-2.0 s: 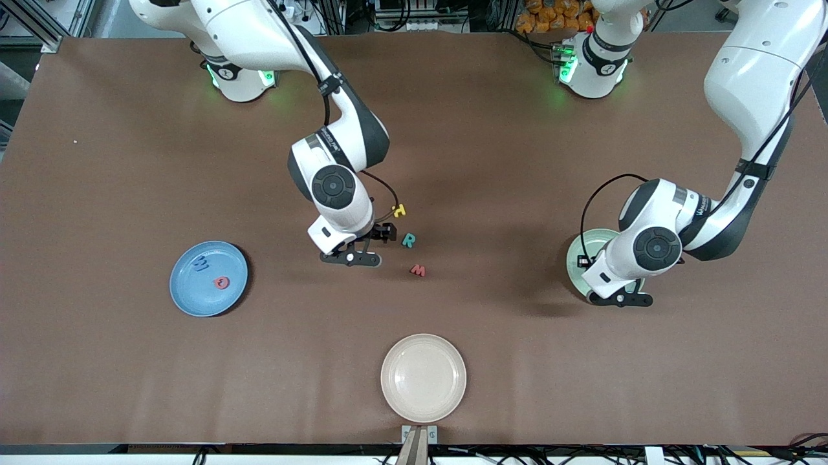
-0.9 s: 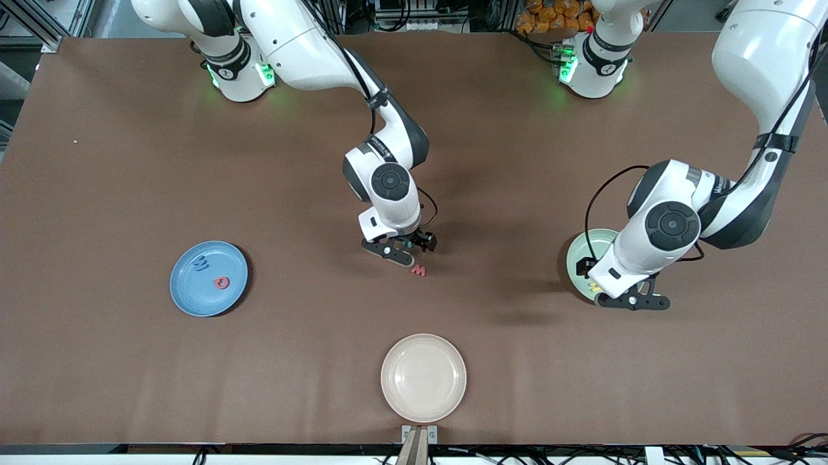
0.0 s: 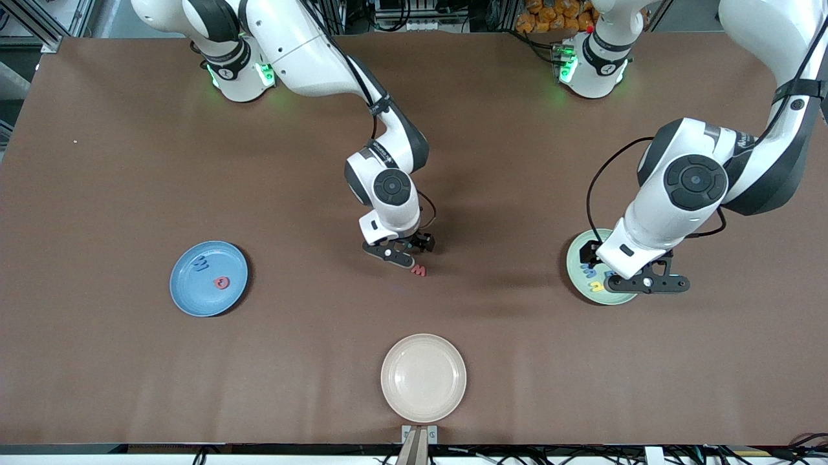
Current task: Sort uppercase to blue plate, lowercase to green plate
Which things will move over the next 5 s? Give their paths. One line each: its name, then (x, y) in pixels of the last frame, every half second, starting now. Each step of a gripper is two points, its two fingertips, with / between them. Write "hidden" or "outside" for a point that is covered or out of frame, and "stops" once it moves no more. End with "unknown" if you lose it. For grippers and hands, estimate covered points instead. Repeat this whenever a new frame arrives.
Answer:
robot's left gripper: (592, 266)/(637, 266) (598, 264)/(644, 267) (597, 263)/(643, 266) (588, 261)/(634, 265) (568, 255)/(613, 262) (492, 239)/(533, 248) (438, 245)/(475, 255) (411, 257)/(447, 264) (400, 260)/(434, 266) (403, 263)/(435, 269) (406, 267)/(435, 272)
robot's right gripper: (391, 237)/(421, 248) (400, 239)/(419, 244) (406, 241)/(415, 244) (388, 261)/(398, 263) (332, 286)/(343, 287) (276, 306)/(287, 305) (234, 296)/(246, 293) (201, 286)/(212, 283) (198, 279)/(209, 275) (185, 280)/(218, 267) (186, 282)/(220, 269)

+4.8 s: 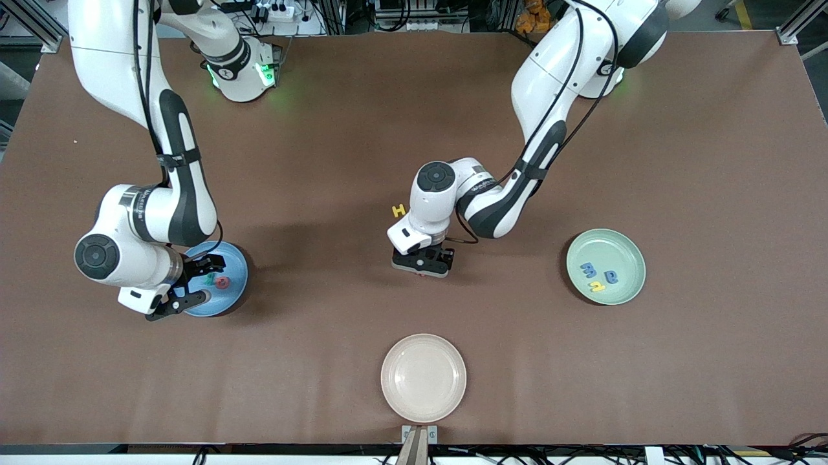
robot's left gripper: (405, 266)/(435, 272) (407, 267)/(434, 273) (408, 267)/(434, 273) (411, 268)/(432, 272) (414, 271)/(429, 274) (415, 271)/(429, 274) (414, 273)/(428, 275) (416, 279)/(430, 282) (449, 286)/(465, 287) (530, 280)/(547, 281) (588, 267)/(604, 270)
robot's right gripper: (185, 282)/(219, 269) (186, 282)/(221, 269) (186, 282)/(221, 269) (186, 282)/(221, 269) (186, 282)/(221, 268) (188, 282)/(222, 268) (201, 279)/(236, 267) (204, 276)/(239, 264) (237, 270)/(272, 259) (297, 257)/(331, 246) (320, 244)/(354, 232)

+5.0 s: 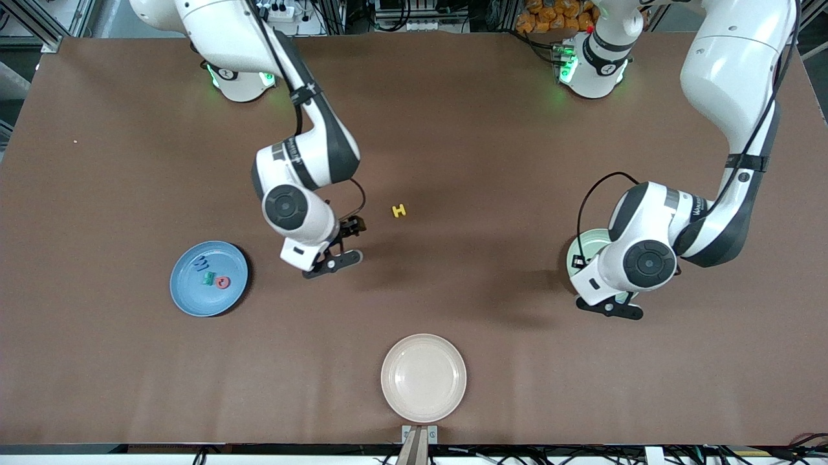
robot's left gripper: (588, 267)/(605, 270) (596, 257)/(620, 261) (621, 255)/(669, 258) (643, 230)/(698, 231) (669, 202)/(727, 200) (681, 188)/(736, 184) (682, 180)/(738, 175) (674, 179)/(729, 175) stops
robot's right gripper: (321, 244)/(355, 232) (370, 217)/(403, 208) (383, 214)/(413, 205) (383, 211)/(413, 201) (383, 212)/(414, 204) (386, 212)/(416, 204) (397, 211)/(409, 208) (394, 216)/(405, 214) (349, 257)/(361, 253) (284, 286)/(296, 281) (224, 294)/(236, 287)

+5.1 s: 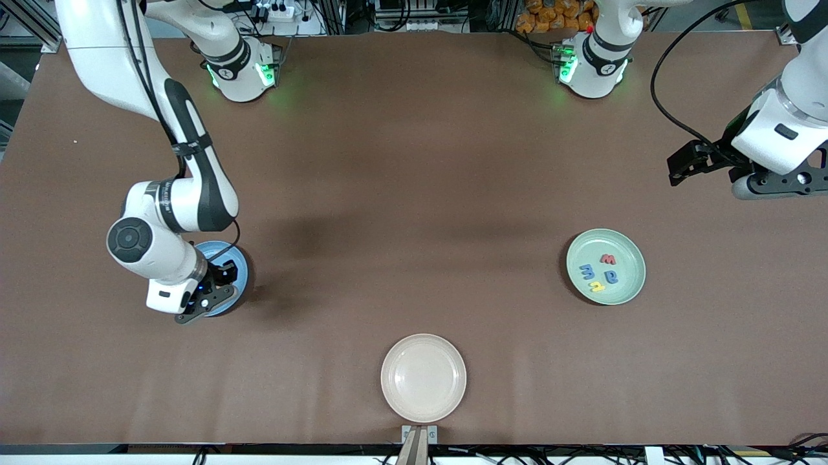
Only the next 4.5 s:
robot's right gripper: (217, 293)/(229, 286) (218, 279)/(229, 272) (209, 280)/(234, 265) (194, 279)/(228, 261) (171, 264)/(211, 249) (128, 255)/(175, 240) (86, 223)/(139, 214) (42, 192)/(95, 188) (26, 187)/(80, 184) (28, 188)/(86, 185)

